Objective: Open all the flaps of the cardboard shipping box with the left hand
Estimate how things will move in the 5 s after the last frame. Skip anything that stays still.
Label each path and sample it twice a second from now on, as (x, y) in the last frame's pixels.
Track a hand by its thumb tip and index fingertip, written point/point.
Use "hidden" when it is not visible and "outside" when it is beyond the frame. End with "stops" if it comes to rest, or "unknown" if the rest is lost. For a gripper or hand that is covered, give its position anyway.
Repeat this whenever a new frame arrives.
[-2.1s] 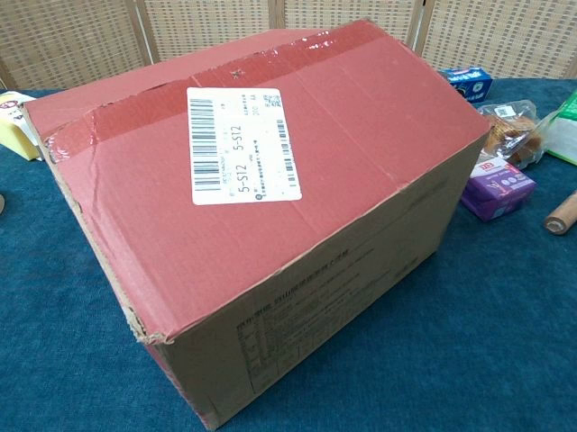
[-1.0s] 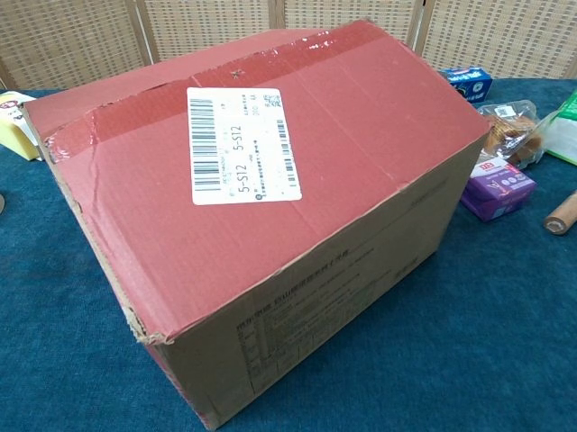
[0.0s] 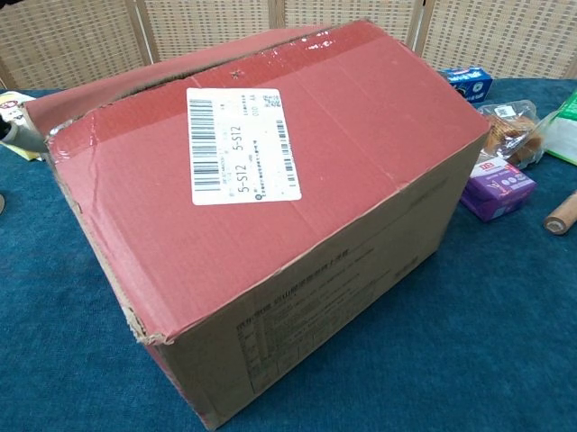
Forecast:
five-fingered robot hand: (58, 149)/(81, 0) (57, 57)/(72, 0) outside outside outside outside (44, 151)/(74, 0) (78, 132)/(103, 0) (78, 67)/(98, 0) (43, 2)/(63, 0) outside

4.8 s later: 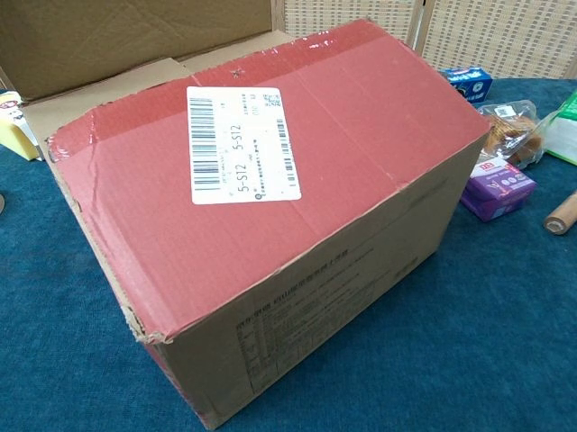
five-fingered robot hand: outside outside outside (56, 29)/(88, 0) (110, 21)/(164, 0) (191, 9)/(261, 0) (239, 0)/(307, 0) (288, 15)/(344, 0) (337, 36)/(384, 7) (376, 51)/(414, 20) (399, 55)/(427, 28)

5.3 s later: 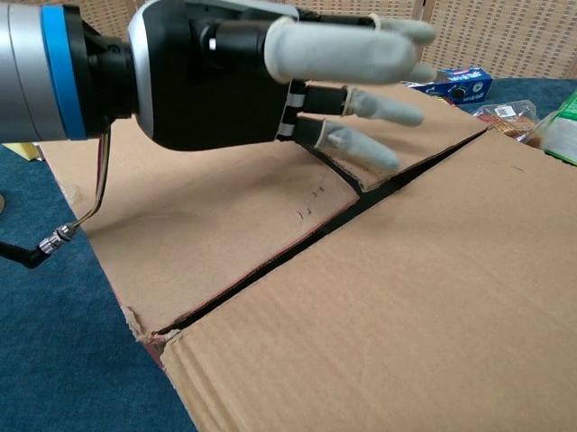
five-fingered robot hand: (410, 56)/(434, 32) (257, 110)/(321, 21) (151, 112)/(223, 4) (137, 99)/(200, 0) (176, 89)/(235, 0) (211, 95)/(273, 0) (229, 89)/(289, 0) (246, 39)/(298, 0) outside outside outside

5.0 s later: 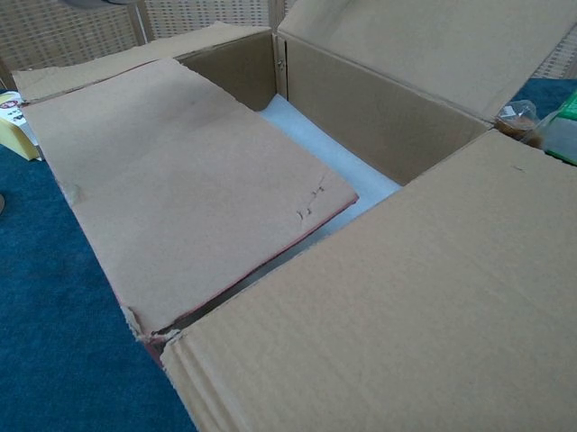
five-fingered robot hand: outside outside (240, 25)/(245, 12) (242, 67)/(232, 45) (273, 64)/(246, 67) (301, 50)/(251, 74) (288, 70)/(233, 91) (278, 71)/(221, 89) (273, 76)/(216, 92) (272, 102)/(220, 112) (256, 80)/(204, 88)

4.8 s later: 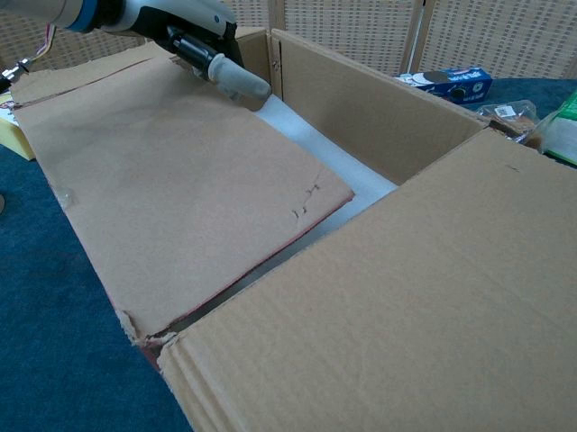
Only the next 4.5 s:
five-fingered robot hand: (267, 92)/(215, 101) (239, 62)/(189, 69) (194, 11)/(153, 27) (144, 0)/(108, 9) outside outside (27, 45)/(20, 32) (13, 93)/(4, 82) (6, 148)/(0, 134) outside

